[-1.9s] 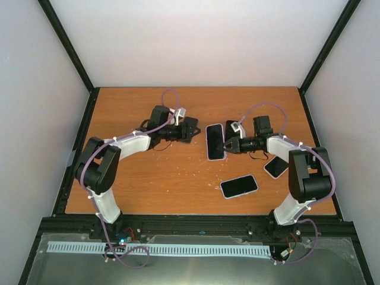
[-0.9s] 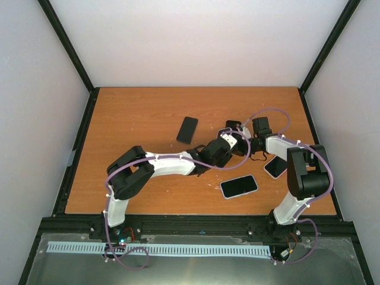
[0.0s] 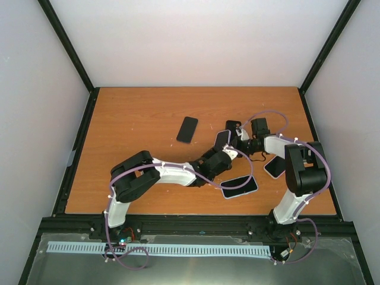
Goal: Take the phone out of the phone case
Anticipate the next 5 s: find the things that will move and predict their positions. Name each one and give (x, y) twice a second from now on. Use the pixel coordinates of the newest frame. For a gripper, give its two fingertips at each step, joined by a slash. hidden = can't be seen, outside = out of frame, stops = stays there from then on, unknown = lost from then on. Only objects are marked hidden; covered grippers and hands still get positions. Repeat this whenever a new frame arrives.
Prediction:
lavender phone case: (221, 145) (220, 145) (220, 143) (220, 141) (234, 135) (256, 124) (255, 129) (255, 134) stops
black phone: (220, 145) (219, 145) (217, 142) (210, 133) (200, 129) (196, 140) (189, 147) (181, 154) (179, 157) stops
robot's left gripper: (215, 148)/(223, 157) (217, 149)/(220, 153) (216, 147)/(217, 148) (204, 137)/(205, 138) (196, 133)/(197, 133) (196, 144)/(197, 145) (189, 152)/(190, 153) (182, 159)/(183, 160) (182, 168)/(184, 169) (183, 166)/(194, 177) (227, 173)/(236, 193)
robot's right gripper: (224, 150)/(225, 151) (222, 148)/(223, 149) (221, 146)/(221, 147) (222, 146)/(223, 146) (233, 141)/(234, 141) (259, 130)/(260, 131) (257, 136)/(262, 138) (259, 134)/(266, 137) (256, 134)/(262, 137) (255, 134)/(261, 137) (260, 126)/(268, 128)

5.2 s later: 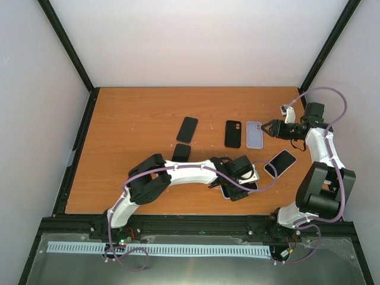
light blue phone case: (239, 186) (239, 186) (232, 170) (225, 153) (219, 135) (215, 125) (214, 122) (215, 122) (223, 125) (220, 129) (219, 133)
purple phone with black screen: (239, 186) (239, 186) (232, 170) (225, 153) (219, 135) (215, 125) (214, 122) (215, 122) (223, 125) (220, 129) (219, 133)
robot's left gripper: (236, 176)/(243, 197) (243, 177)/(250, 197) (244, 178)/(250, 194) (229, 152)/(240, 165) (212, 122)/(226, 124) (208, 117)/(222, 115) (207, 115)/(220, 113) (201, 112)/(218, 109) (190, 114)/(197, 117) (208, 126)/(209, 131) (215, 126)/(215, 128)
robot's right gripper: (262, 128)/(270, 130) (265, 127)/(272, 129) (265, 127)/(272, 129) (269, 122)/(277, 124) (249, 126)/(257, 123) (224, 128)/(231, 124) (217, 133)/(220, 132) (220, 132)/(221, 131) (229, 134)/(231, 134) (227, 139)/(228, 138) (226, 143)/(227, 142)

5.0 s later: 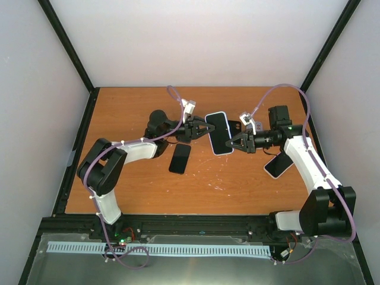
light blue phone case: (219, 133) (219, 136) (217, 142) (215, 146) (213, 150) (212, 149) (212, 148) (211, 148) (210, 145) (215, 140) (220, 137)
purple phone with black screen: (219, 133) (219, 136) (217, 142) (215, 146) (213, 150) (212, 149) (212, 148) (211, 148) (210, 145) (215, 140) (219, 137)
robot's left gripper: (215, 126)/(215, 128) (215, 129)/(215, 130) (212, 134)/(212, 135) (211, 139)/(211, 139) (211, 141)/(210, 142) (211, 141)/(210, 141) (211, 141)/(210, 141) (210, 142)/(210, 142) (209, 140)/(209, 139) (211, 134)/(210, 134) (218, 129)/(217, 130)
robot's right gripper: (226, 143)/(227, 142) (226, 145)/(227, 143) (226, 160)/(227, 154) (222, 169)/(222, 164) (221, 170)/(221, 166) (220, 169)/(220, 166) (220, 168)/(220, 163) (220, 167)/(220, 162) (219, 164)/(220, 159) (219, 149)/(222, 146) (223, 142)/(223, 141)

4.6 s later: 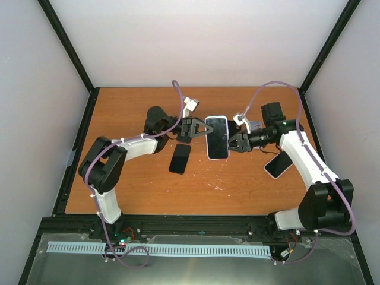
light blue phone case: (217, 138) (220, 136) (224, 135) (229, 134) (233, 134) stops
purple phone with black screen: (217, 138) (220, 136) (223, 135) (229, 134) (232, 134) (233, 134) (233, 134) (234, 133) (233, 132) stops
robot's left gripper: (215, 133)/(214, 133) (217, 130)/(217, 130) (209, 125)/(214, 125) (215, 139)/(226, 145) (220, 141)/(231, 150) (221, 140)/(232, 149) (224, 142)/(234, 151) (226, 139)/(236, 148) (227, 137)/(235, 145) (225, 136)/(229, 141) (227, 137)/(228, 138)
robot's right gripper: (221, 145)/(224, 143) (223, 143)/(223, 143) (226, 142)/(226, 142) (232, 142)/(233, 142) (233, 141)/(234, 142) (235, 141)/(236, 141) (235, 141)/(236, 141) (234, 141)/(235, 141) (234, 139)/(235, 140) (232, 139)/(233, 139) (231, 138)/(232, 138)

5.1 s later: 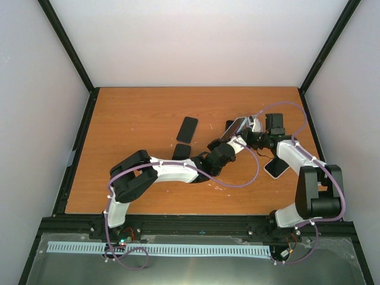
light blue phone case: (235, 133) (232, 131) (230, 130) (235, 131) (245, 120) (240, 143) (234, 165) stops
purple phone with black screen: (230, 133) (229, 130) (222, 124) (204, 117) (191, 115) (188, 116) (186, 117) (187, 118) (194, 123) (209, 132) (207, 131)
robot's left gripper: (227, 137)/(228, 138) (220, 134)/(222, 135) (213, 128)/(214, 128) (200, 122)/(201, 123) (186, 121)/(188, 122) (184, 122)/(185, 123) (182, 123)/(184, 123) (182, 123)/(184, 123) (187, 127)/(189, 127) (207, 136)/(208, 137) (206, 136)/(207, 137)
robot's right gripper: (231, 138)/(232, 138) (230, 136)/(231, 137) (232, 137)/(233, 137) (237, 137)/(238, 138) (248, 129)/(249, 129) (242, 156)/(242, 157) (238, 170)/(239, 171) (235, 173)/(237, 175) (241, 161)/(249, 165) (242, 148)/(249, 149) (246, 147)/(253, 148)

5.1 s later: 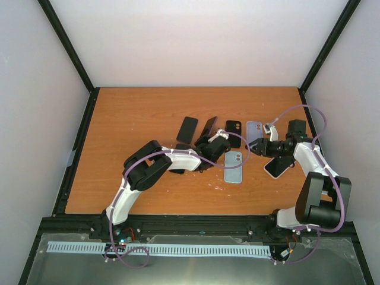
phone in pale pink case: (280, 164) (280, 164) (280, 164) (280, 164) (278, 163) (274, 162) (272, 163) (273, 163) (277, 160) (272, 150) (264, 142)
robot's left gripper: (206, 136)/(207, 137) (204, 138)/(207, 140) (203, 139)/(208, 143) (204, 137)/(216, 145) (206, 138)/(222, 148) (207, 139)/(223, 149) (207, 139)/(223, 149) (207, 140)/(224, 149) (209, 141)/(225, 150) (210, 135)/(224, 139) (220, 134)/(231, 134)
robot's right gripper: (246, 147)/(253, 148) (247, 147)/(253, 149) (248, 146)/(255, 148) (270, 147)/(286, 148) (276, 166)/(295, 171) (267, 154)/(286, 157) (260, 163)/(281, 159) (265, 167)/(281, 164) (270, 169)/(286, 166) (267, 155)/(284, 151) (250, 147)/(265, 142)

